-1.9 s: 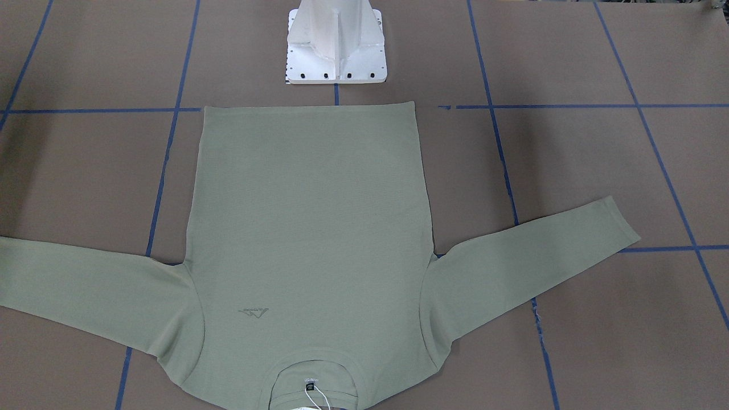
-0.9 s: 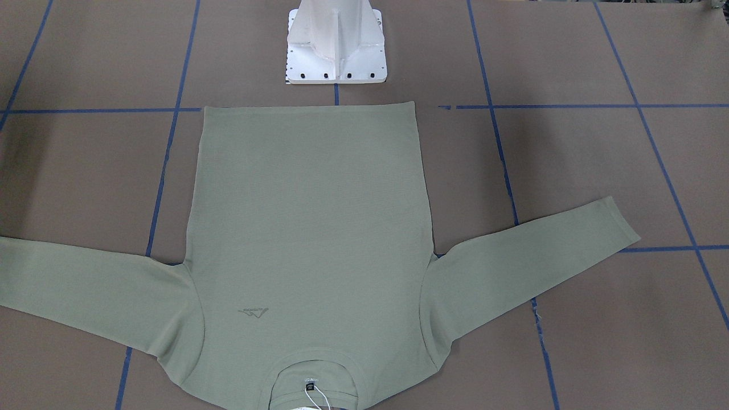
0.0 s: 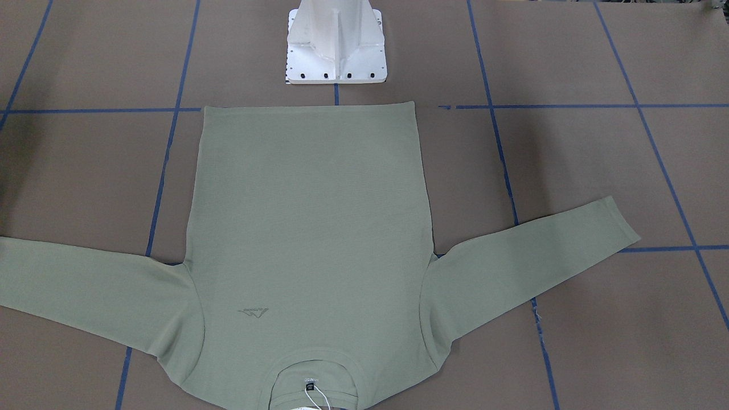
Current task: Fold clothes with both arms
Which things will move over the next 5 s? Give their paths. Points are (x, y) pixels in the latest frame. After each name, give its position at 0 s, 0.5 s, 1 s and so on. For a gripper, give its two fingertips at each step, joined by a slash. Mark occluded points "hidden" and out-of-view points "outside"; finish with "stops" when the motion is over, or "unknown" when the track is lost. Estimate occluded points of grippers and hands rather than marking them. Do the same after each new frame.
green long-sleeved shirt: (312, 268) (312, 268) (312, 268) (312, 268) (312, 268) (312, 268) (312, 268) (314, 267) (319, 267) (325, 266) (331, 265)
robot's right gripper: outside outside outside outside outside outside outside outside outside (62, 293)/(60, 293) (248, 283)/(245, 283)

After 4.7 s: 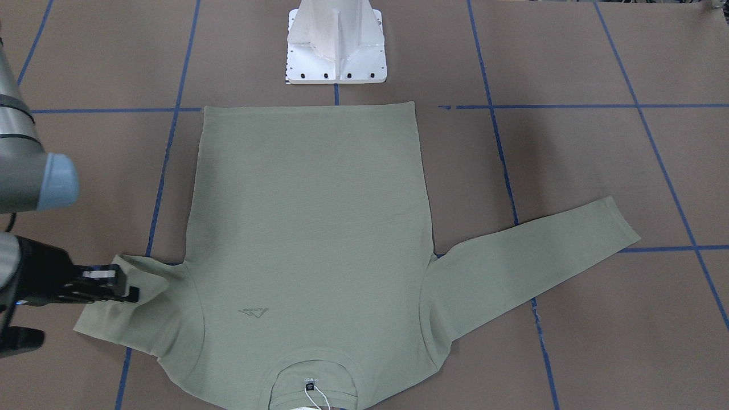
robot's left gripper: outside outside outside outside outside outside/(712, 198) (673, 202)/(640, 205) (634, 208)/(603, 214) (630, 211)/(599, 218) (628, 213)/(603, 218) (619, 217)/(605, 220)
robot's right gripper: (132, 296)/(130, 297) (336, 260)/(333, 261) (403, 230)/(401, 232) (426, 218)/(417, 224) (445, 205)/(406, 223) (384, 213)/(339, 225) (278, 213)/(229, 220) (189, 208)/(137, 219) (180, 207)/(128, 218) stops

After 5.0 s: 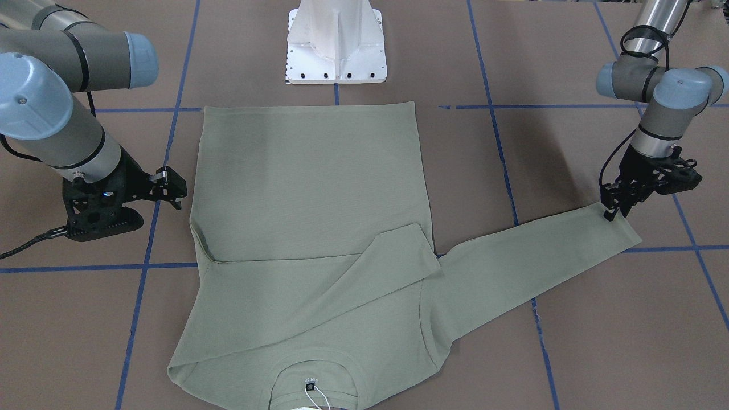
green long-sleeved shirt: (339, 263) (337, 264) (335, 264) (327, 265) (318, 265) (313, 264) stops
robot's left gripper: (619, 217)/(605, 220) (609, 218)/(608, 218) (585, 216)/(584, 216) (525, 231)/(524, 232) (398, 202)/(397, 202) (287, 201)/(286, 201) (245, 210)/(244, 211) (218, 196)/(207, 197) (238, 194)/(194, 195) (306, 191)/(259, 189) (410, 148)/(366, 142)
robot's right gripper: (178, 206)/(127, 217) (175, 206)/(124, 217) (153, 192)/(101, 202) (87, 173)/(33, 183) (49, 165)/outside (43, 166)/outside (42, 167)/outside (42, 168)/outside (46, 167)/outside (85, 163)/(37, 172) (185, 146)/(145, 149)

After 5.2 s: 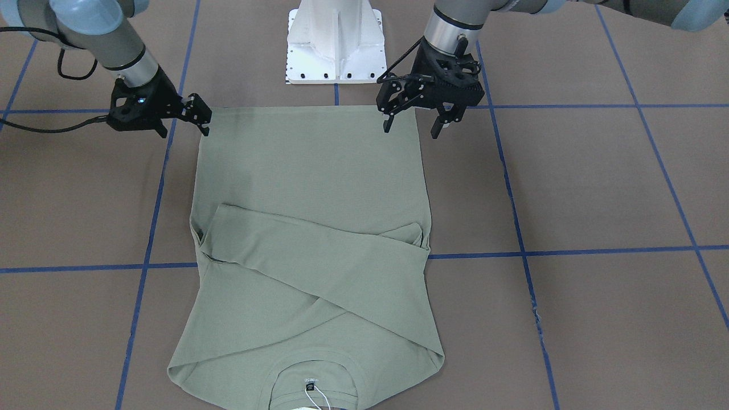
green long-sleeved shirt: (310, 263) (310, 263) (310, 263) (310, 263) (310, 263) (310, 263) (310, 263) (310, 263) (311, 253) (313, 241) (314, 229)
robot's left gripper: (431, 138)/(387, 131) (446, 131)/(403, 125) (446, 131)/(403, 125) (447, 132)/(404, 126) (459, 136)/(417, 132) (457, 120)/(421, 121) (429, 104)/(398, 107) (424, 108)/(396, 110) (413, 111)/(405, 112) (410, 101)/(409, 101) (417, 66)/(416, 66)
robot's right gripper: (205, 135)/(167, 137) (226, 115)/(191, 117) (224, 117)/(191, 118) (215, 119)/(204, 119) (213, 113)/(212, 113) (217, 108)/(216, 108) (219, 105)/(218, 105) (220, 104)/(219, 104) (217, 105)/(216, 105) (215, 102)/(214, 102) (217, 70)/(216, 70)

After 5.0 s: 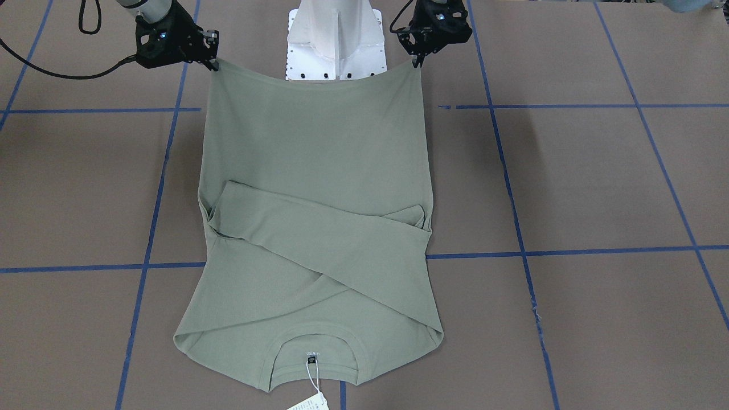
green long-sleeved shirt: (314, 229) (322, 173) (326, 163) (327, 187) (327, 197) (328, 206) (328, 214) stops
robot's left gripper: (417, 64)/(416, 64) (423, 3)/(421, 3) (418, 3)/(416, 3) (436, 58)/(434, 58) (442, 127)/(440, 127) (465, 198)/(464, 198) (465, 229)/(464, 230) (464, 234)/(462, 234) (457, 237)/(456, 237) (462, 243)/(461, 243) (464, 245)/(463, 245)
robot's right gripper: (217, 68)/(216, 69) (220, 13)/(219, 13) (217, 27)/(216, 27) (216, 86)/(216, 86) (213, 154)/(212, 154) (218, 192)/(217, 192) (210, 226)/(209, 226) (195, 248)/(195, 248) (196, 251)/(195, 250) (211, 246)/(210, 245) (211, 246)/(210, 246)

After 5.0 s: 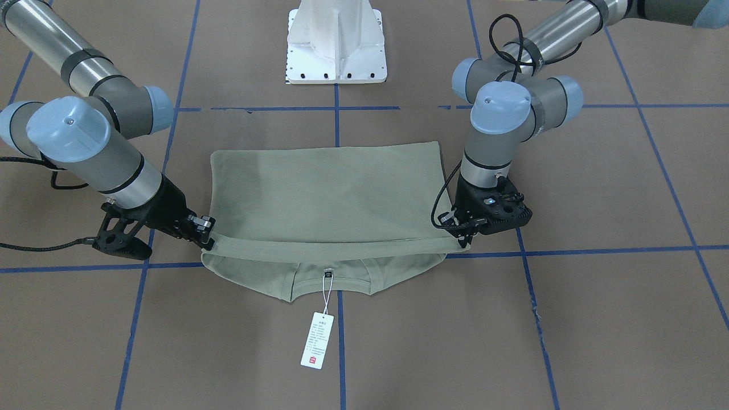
green long-sleeved shirt: (328, 215) (328, 215) (328, 215) (328, 215) (328, 215) (328, 215) (328, 215) (313, 201) (275, 167) (252, 146) (251, 145)
robot's left gripper: (464, 245)/(463, 245) (460, 245)/(459, 245) (465, 243)/(452, 246) (476, 234)/(437, 242) (474, 228)/(434, 236) (472, 225)/(432, 233) (472, 225)/(432, 233) (471, 225)/(431, 232) (471, 225)/(430, 232) (473, 225)/(432, 233) (450, 191)/(412, 195)
robot's right gripper: (211, 246)/(210, 246) (209, 248)/(208, 247) (213, 248)/(205, 247) (235, 217)/(202, 215) (237, 162)/(203, 162) (228, 158)/(200, 157) (221, 156)/(220, 156) (214, 144)/(213, 144) (191, 85)/(191, 85) (198, 31)/(191, 32) (217, 54)/(186, 54)

